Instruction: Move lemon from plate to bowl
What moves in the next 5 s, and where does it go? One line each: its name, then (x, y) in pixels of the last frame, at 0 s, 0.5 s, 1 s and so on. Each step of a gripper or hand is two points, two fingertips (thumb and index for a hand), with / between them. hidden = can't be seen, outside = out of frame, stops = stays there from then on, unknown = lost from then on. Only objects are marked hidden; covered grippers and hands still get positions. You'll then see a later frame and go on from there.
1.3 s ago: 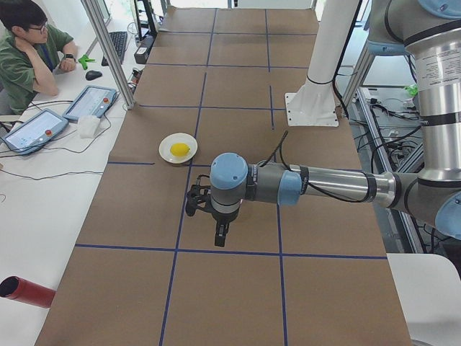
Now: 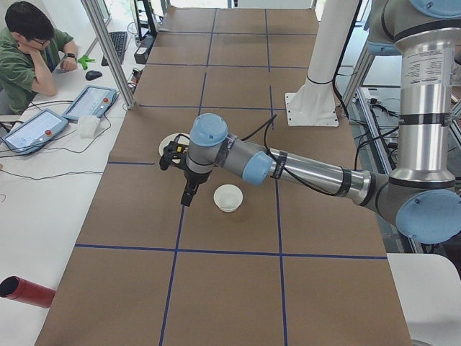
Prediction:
yellow lemon: (180, 149) (180, 149) (180, 149) (180, 149) (180, 149) (179, 148) (177, 146) (177, 137) (196, 154) (218, 179) (221, 185)
robot gripper: (185, 205)/(189, 199) (176, 174)/(179, 169) (168, 144)/(169, 139) (172, 150)/(173, 144) (176, 156)/(176, 149) (177, 156)/(178, 149) (177, 154)/(178, 147) (176, 146)/(177, 139) (195, 165)/(196, 157) (217, 190)/(218, 182) (221, 196)/(222, 188)

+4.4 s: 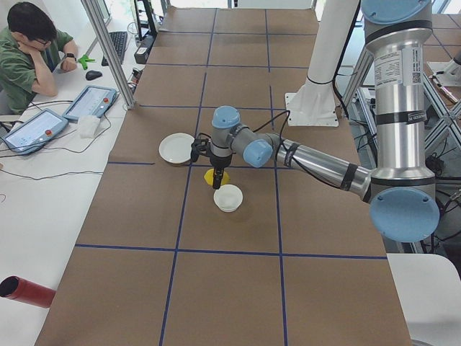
yellow lemon: (217, 177) (220, 183) (224, 190) (227, 195) (227, 197) (228, 198) (228, 198) hidden hidden hidden hidden
robot gripper: (216, 189)/(218, 181) (220, 194)/(221, 186) (224, 200)/(225, 192) (227, 204)/(227, 196) (225, 202)/(227, 195) (216, 212)/(218, 204) (208, 236)/(211, 228) (219, 266)/(221, 258) stops
hand on the left: (22, 47)/(17, 40) (22, 47)/(17, 40) (22, 47)/(17, 40) (22, 47)/(17, 40) (22, 47)/(17, 40) (22, 47)/(17, 40) (22, 47)/(17, 40) (22, 47)/(17, 40) (24, 45)/(22, 40) (27, 44)/(28, 40) (35, 47)/(38, 42)

